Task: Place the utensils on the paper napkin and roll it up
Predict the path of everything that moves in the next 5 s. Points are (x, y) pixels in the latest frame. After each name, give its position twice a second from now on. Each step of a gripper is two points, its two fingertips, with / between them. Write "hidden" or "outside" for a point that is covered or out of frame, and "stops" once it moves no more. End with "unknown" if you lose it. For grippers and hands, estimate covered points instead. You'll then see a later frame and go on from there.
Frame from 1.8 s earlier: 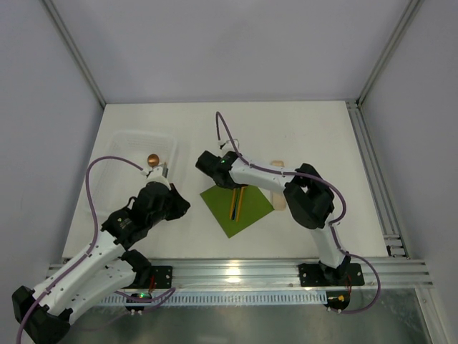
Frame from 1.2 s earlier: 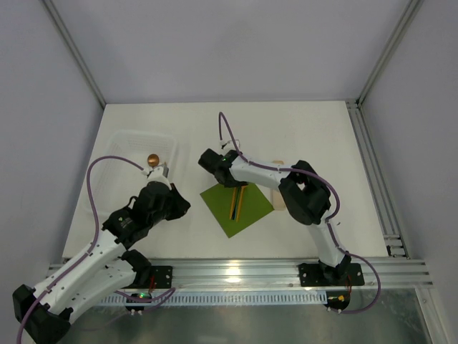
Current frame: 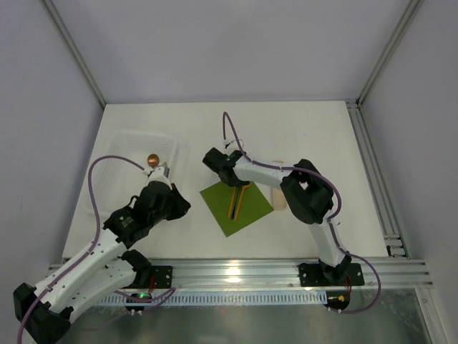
orange plastic spoon: (240, 200) (243, 202) (246, 205) (247, 206) (247, 206) (247, 206) (247, 206) (249, 206) (248, 205) (246, 205) (245, 202)
robot's right gripper: (241, 181)/(247, 181) (244, 182)/(249, 181) (250, 186)/(255, 186) (254, 187)/(258, 187) (251, 189)/(257, 189) (248, 193)/(253, 194) (250, 196)/(254, 196) (251, 194)/(252, 195) stops

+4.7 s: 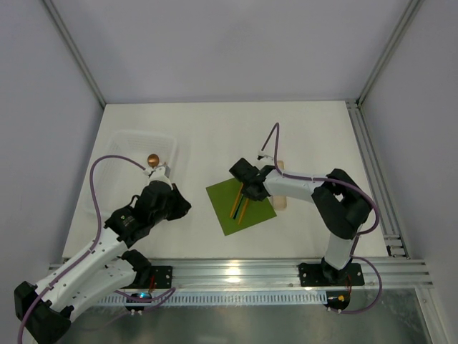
orange plastic spoon: (245, 204) (245, 202) (243, 200) (240, 196) (241, 197) stops
robot's left gripper: (188, 205)/(190, 205) (188, 205)/(190, 205) (188, 205)/(190, 205) (188, 205)/(190, 205) (188, 206)/(190, 205) (188, 206)/(190, 206) (188, 206)/(190, 206) (189, 206)/(191, 206) (202, 197)/(202, 197) (215, 195)/(215, 195) (214, 194)/(214, 194)
robot's right gripper: (250, 194)/(251, 194) (250, 193)/(250, 193) (250, 192)/(251, 192) (247, 186)/(247, 187) (248, 188)/(249, 189) (249, 190)/(250, 190) (247, 190)/(251, 192) (245, 187)/(252, 191) (266, 198)/(266, 198) (261, 203)/(261, 203) (258, 203)/(258, 203)

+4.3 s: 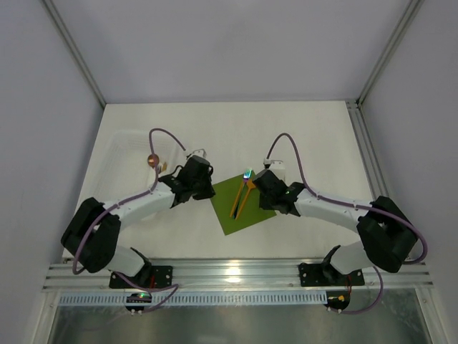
iridescent metal fork: (242, 195) (241, 193) (240, 191) (237, 190) stops
robot's left gripper: (214, 193)/(214, 193) (214, 194)/(214, 194) (213, 196)/(213, 196) (211, 198)/(211, 198) (209, 200)/(209, 200) (212, 202)/(212, 202) stops
robot's right gripper: (265, 202)/(265, 202) (259, 204)/(259, 204) (258, 201)/(258, 201) (258, 196)/(258, 196) (242, 200)/(245, 199) (229, 221)/(234, 216) (226, 234)/(231, 227) (227, 235)/(231, 230) (230, 230)/(231, 229) (229, 231)/(230, 230) (226, 233)/(228, 230)

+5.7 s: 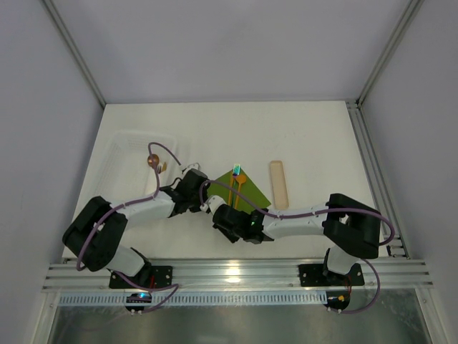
green paper napkin: (237, 200) (237, 200) (238, 198) (237, 197) (236, 195) (235, 194) stops
robot's left gripper: (210, 206)/(210, 206) (210, 204)/(210, 204) (210, 203)/(210, 203) (211, 202)/(211, 202) (212, 202)/(212, 202) (212, 202)/(212, 202) (211, 202)/(211, 202) (210, 201)/(210, 201) (209, 201)/(209, 201) (208, 200)/(208, 200) (206, 197)/(206, 197)
robot's right gripper: (227, 231)/(228, 230) (229, 230)/(229, 230) (230, 225)/(230, 225) (228, 219)/(228, 219) (231, 213)/(231, 213) (227, 208)/(227, 208) (229, 206)/(229, 206) (228, 204)/(228, 204) (229, 202)/(229, 202) (229, 202)/(229, 202) (222, 202)/(222, 202)

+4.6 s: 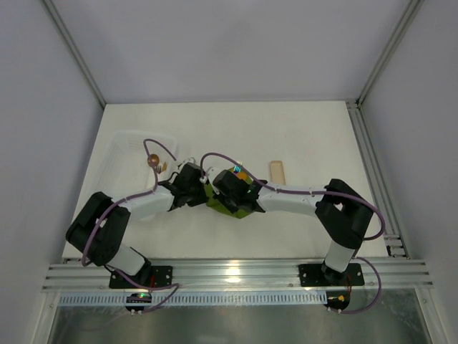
robot's left gripper: (208, 200)/(208, 200) (205, 196)/(206, 196) (202, 195)/(207, 193) (193, 195)/(206, 190) (189, 188)/(202, 181) (188, 192)/(198, 187) (187, 193)/(196, 188) (195, 199)/(198, 198) (205, 200)/(205, 200) (213, 201)/(213, 201) (216, 203)/(216, 203)
robot's right gripper: (229, 202)/(229, 202) (221, 202)/(221, 202) (218, 202)/(218, 202) (217, 203)/(217, 203) (223, 205)/(223, 205) (219, 199)/(219, 199) (222, 197)/(222, 197) stops

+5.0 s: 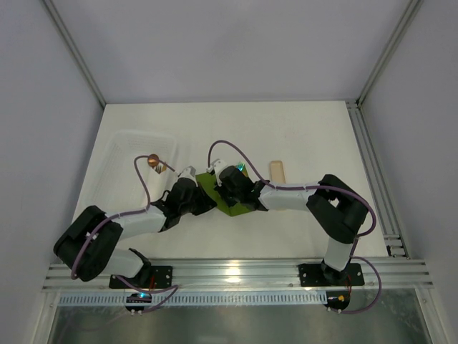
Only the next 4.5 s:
robot's left gripper: (216, 203)/(216, 203) (215, 205)/(215, 205) (215, 205)/(215, 205) (215, 205)/(215, 205) (214, 206)/(214, 206) (214, 206)/(214, 206) (212, 201)/(212, 201) (209, 199)/(209, 199) (206, 198)/(206, 198) (210, 192)/(210, 192)
robot's right gripper: (224, 196)/(224, 196) (223, 197)/(223, 197) (221, 196)/(225, 192) (223, 203)/(223, 203) (218, 206)/(218, 206) stops

